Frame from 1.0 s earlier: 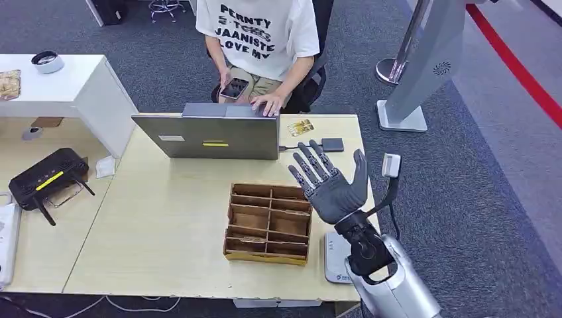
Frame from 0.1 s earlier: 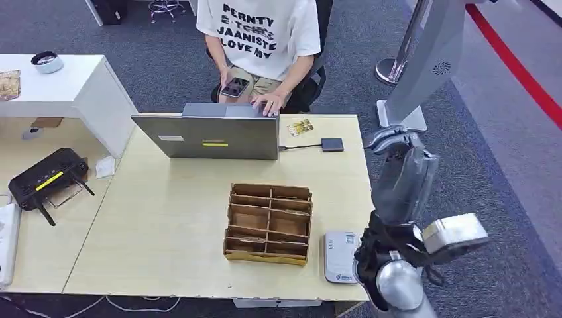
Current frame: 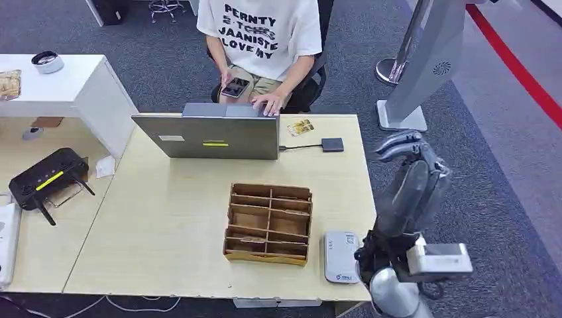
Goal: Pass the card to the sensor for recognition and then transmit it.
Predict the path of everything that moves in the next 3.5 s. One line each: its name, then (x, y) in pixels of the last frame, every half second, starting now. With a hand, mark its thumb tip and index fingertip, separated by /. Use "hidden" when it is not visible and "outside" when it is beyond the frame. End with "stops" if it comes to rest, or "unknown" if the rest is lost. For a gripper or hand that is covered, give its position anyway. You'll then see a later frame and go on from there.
black smartphone: (234, 87) (235, 86) (237, 87) (241, 90) (239, 91) (241, 92) (246, 92) (239, 89)
five-fingered robot hand: (420, 163)/(380, 158) (353, 230)/(342, 206) (390, 230)/(379, 207) (396, 238)/(395, 201) (377, 268)/(429, 177) (351, 258)/(437, 170) (360, 226)/(438, 149) (421, 225)/(511, 151)
human hand on the left: (223, 87)/(228, 92) (224, 86)/(229, 92) (226, 86)/(231, 92) (228, 92)/(236, 93) (225, 95)/(232, 97) (228, 98)/(234, 99) (235, 98)/(237, 101) (227, 92)/(234, 93)
human hand on the right: (252, 101)/(255, 109) (264, 94)/(268, 100) (286, 112)/(297, 122) (292, 113)/(297, 120) (292, 112)/(299, 120) stops

